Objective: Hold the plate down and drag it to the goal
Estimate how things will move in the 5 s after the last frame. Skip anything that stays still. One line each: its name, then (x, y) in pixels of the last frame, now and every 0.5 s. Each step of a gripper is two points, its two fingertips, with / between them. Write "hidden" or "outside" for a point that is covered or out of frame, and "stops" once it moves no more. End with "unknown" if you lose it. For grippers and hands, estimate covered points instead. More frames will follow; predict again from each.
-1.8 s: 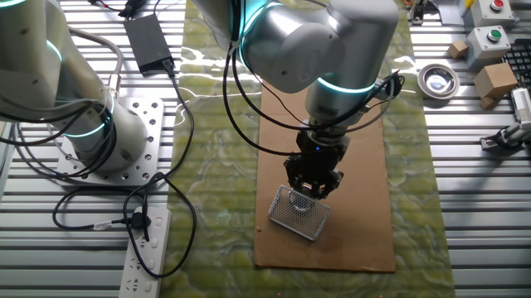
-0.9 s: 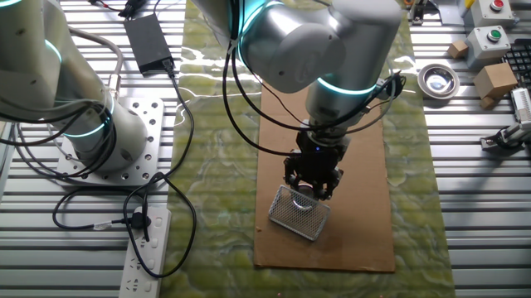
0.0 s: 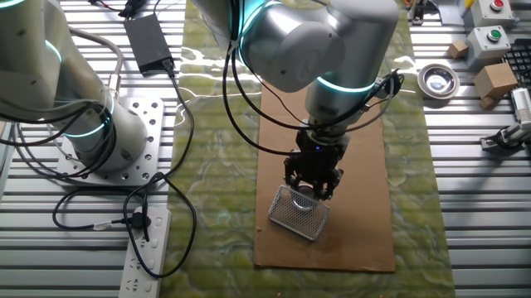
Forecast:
gripper: (296, 196)/(312, 204) (295, 198)/(312, 204) (294, 199)/(311, 206) (293, 201)/(310, 207) (293, 201)/(310, 207) (293, 204)/(309, 210) (297, 206)/(306, 209) (300, 205)/(306, 208) (307, 203)/(307, 203) (311, 199)/(311, 199) (324, 195)/(324, 195)

